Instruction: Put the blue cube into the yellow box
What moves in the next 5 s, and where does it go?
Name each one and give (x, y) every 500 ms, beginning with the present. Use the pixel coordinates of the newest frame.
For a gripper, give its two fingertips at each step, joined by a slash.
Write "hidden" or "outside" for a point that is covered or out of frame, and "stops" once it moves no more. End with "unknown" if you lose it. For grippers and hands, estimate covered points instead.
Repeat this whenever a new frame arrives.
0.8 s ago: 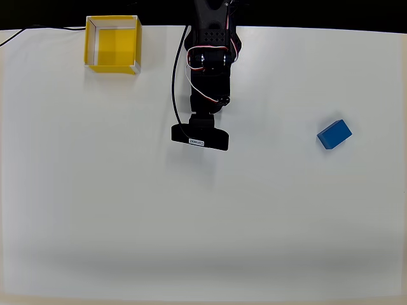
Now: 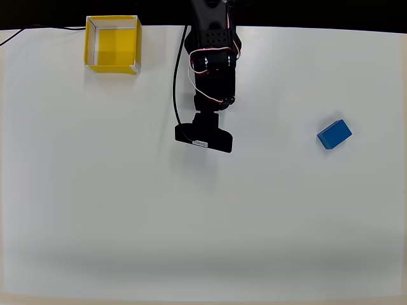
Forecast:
blue cube: (335, 134) (335, 134) (335, 134) (335, 134) hidden (335, 134) hidden hidden (323, 168) (283, 192) (183, 191)
gripper: (213, 110)/(217, 110) (233, 149)/(269, 160) (280, 165)/(324, 199) (306, 131)/(343, 175) (322, 126)/(359, 166) (321, 126)/(352, 162) (322, 131)/(344, 151) (323, 127)/(336, 135) (320, 145)/(335, 148) (275, 197)/(294, 197) (172, 200)/(192, 202)

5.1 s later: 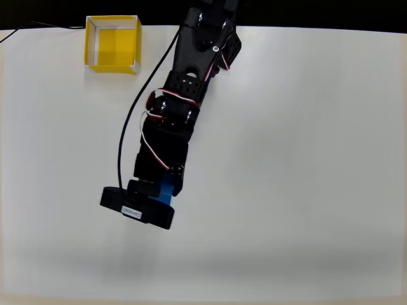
blue cube: (162, 189) (92, 85) (105, 58) (114, 43) (117, 43) stops
gripper: (148, 191)/(167, 196) (85, 79)/(95, 95) (106, 37)/(110, 54) (113, 37)/(116, 53) (115, 37)/(118, 53) (120, 34)/(122, 53) (117, 29)/(120, 52) (131, 30)/(138, 54) (143, 95)/(167, 112) (201, 125)/(218, 124) (205, 118)/(205, 118)

